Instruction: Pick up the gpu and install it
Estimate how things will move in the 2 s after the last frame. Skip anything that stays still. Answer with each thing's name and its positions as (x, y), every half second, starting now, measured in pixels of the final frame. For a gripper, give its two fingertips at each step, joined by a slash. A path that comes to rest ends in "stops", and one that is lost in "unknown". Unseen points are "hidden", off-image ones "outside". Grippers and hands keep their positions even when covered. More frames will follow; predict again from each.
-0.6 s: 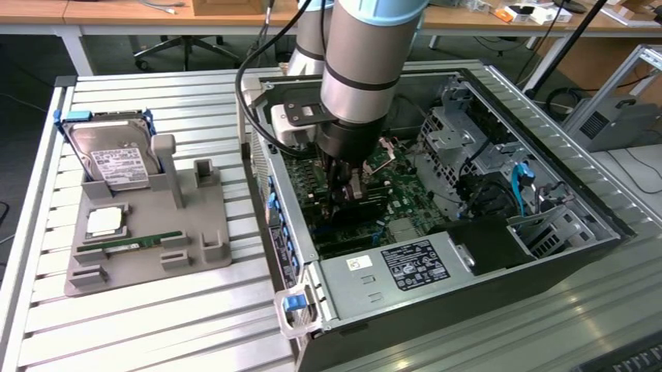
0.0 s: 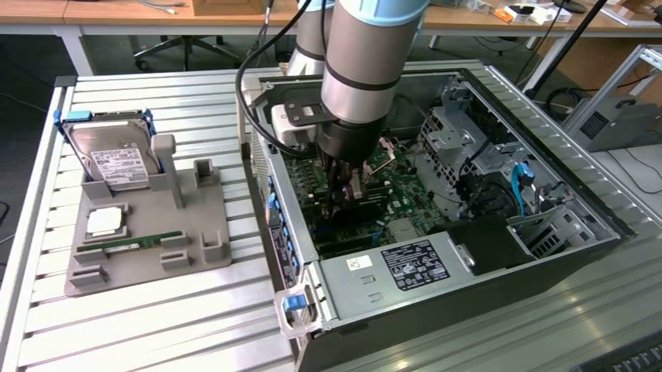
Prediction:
gripper: (330, 202)/(331, 202) (332, 199)/(332, 199) (334, 197)/(334, 197) (337, 195)/(337, 195) (341, 193)/(341, 193)

